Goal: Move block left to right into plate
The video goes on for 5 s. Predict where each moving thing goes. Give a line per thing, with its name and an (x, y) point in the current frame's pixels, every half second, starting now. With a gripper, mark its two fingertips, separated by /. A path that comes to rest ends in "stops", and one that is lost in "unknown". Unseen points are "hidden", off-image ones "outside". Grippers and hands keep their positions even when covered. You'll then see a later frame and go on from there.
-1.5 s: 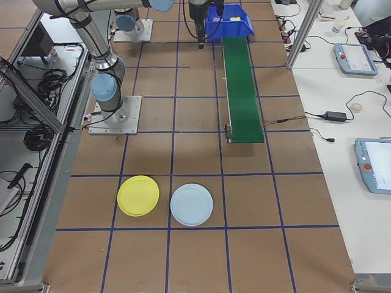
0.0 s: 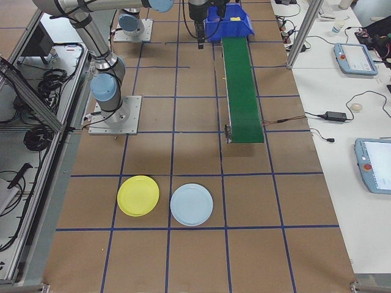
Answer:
purple block: hidden hidden hidden hidden hidden hidden hidden (233, 12) (235, 16) (236, 22) (237, 28)
robot's left gripper: (223, 15)/(222, 23) (222, 14)/(221, 22) (221, 13)/(221, 21) (220, 15)/(220, 22) (218, 21)/(218, 27) (219, 25)/(219, 27) (227, 10)/(227, 13) (233, 8)/(233, 10) (238, 25)/(239, 28) (238, 30)/(238, 33) (238, 29)/(238, 33)

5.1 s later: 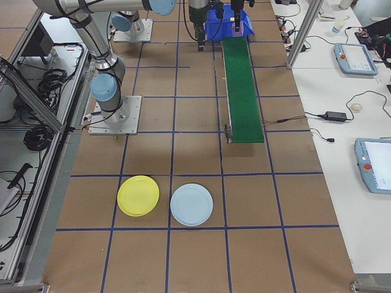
purple block: (238, 29) (236, 32) (235, 36) (233, 39) (234, 42) (235, 45) (235, 49) (235, 52) hidden (236, 61) (236, 64)
yellow block: (235, 23) (235, 23) (235, 23) (235, 23) hidden hidden hidden hidden hidden (233, 14) (231, 18)
robot's left gripper: (238, 28)/(238, 33) (238, 27)/(238, 33) (235, 30)/(235, 36) (233, 31)/(233, 39) (235, 24)/(235, 32) (241, 7)/(243, 15) (241, 10)/(245, 17) (238, 19)/(242, 25) (238, 25)/(239, 27) (237, 18)/(238, 20) (234, 10)/(234, 12)
robot's right gripper: (198, 39)/(201, 51) (198, 39)/(201, 51) (198, 38)/(200, 50) (197, 39)/(200, 51) (198, 40)/(201, 52) (218, 49)/(222, 62) (235, 57)/(238, 70) (237, 59)/(239, 74) (236, 63)/(238, 77) (240, 65)/(241, 79) (244, 66)/(243, 80)

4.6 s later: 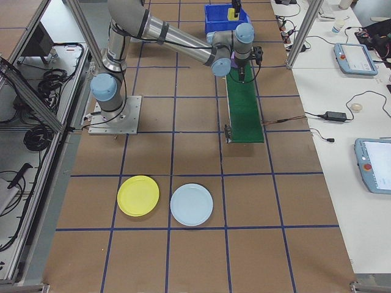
purple block: (236, 61) (236, 65) (237, 68) (237, 72) (238, 76) (239, 79) (239, 83) (227, 109) (213, 137) (201, 169) (189, 201)
yellow block: (233, 14) (231, 19) (228, 23) (230, 27) (232, 30) (234, 34) (235, 38) (236, 42) (236, 45) (236, 49) (237, 52)
robot's left gripper: (236, 17)/(237, 19) (233, 11)/(234, 12) (231, 23)/(231, 25) (232, 31)/(231, 33) (234, 34)/(234, 36) (236, 31)/(236, 39) (237, 19)/(238, 27) outside/(227, 4) outside outside outside
robot's right gripper: (240, 65)/(241, 80) (244, 66)/(243, 80) (247, 66)/(244, 81) (246, 68)/(242, 82) (245, 68)/(241, 82) (244, 70)/(241, 82) (240, 83)/(239, 88) (239, 92)/(241, 97) (213, 136)/(217, 141) (188, 182)/(198, 196) (182, 193)/(193, 210)

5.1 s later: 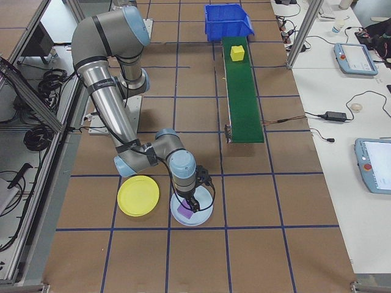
yellow block: (237, 53) (238, 57) (238, 61) (238, 65) (239, 70) (240, 74) (241, 78) (241, 82) (242, 86) (242, 89) (233, 104)
robot's right gripper: (182, 193)/(193, 210) (207, 166)/(217, 182) (229, 97)/(236, 111) (236, 70)/(237, 84) (242, 72)/(243, 86) (244, 74)/(245, 88) (244, 74)/(244, 88) (244, 75)/(244, 89) (243, 75)/(244, 89) (240, 84)/(241, 92) (238, 96)/(241, 101)

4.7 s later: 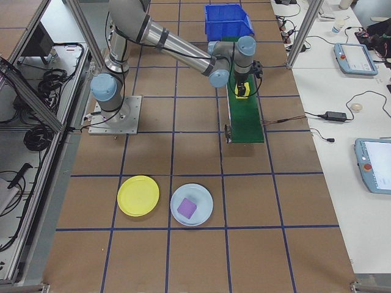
yellow block: (242, 90) (228, 113) (212, 136) (162, 178) (151, 183) (141, 186) (134, 189) stops
robot's right gripper: (238, 88)/(239, 94) (236, 102)/(239, 106) (208, 132)/(211, 139) (155, 174)/(156, 184) (129, 180)/(127, 201) (132, 180)/(130, 201) (166, 158)/(166, 177) (195, 102)/(196, 118) (202, 52)/(202, 64) (203, 35)/(202, 47) (202, 36)/(201, 47)

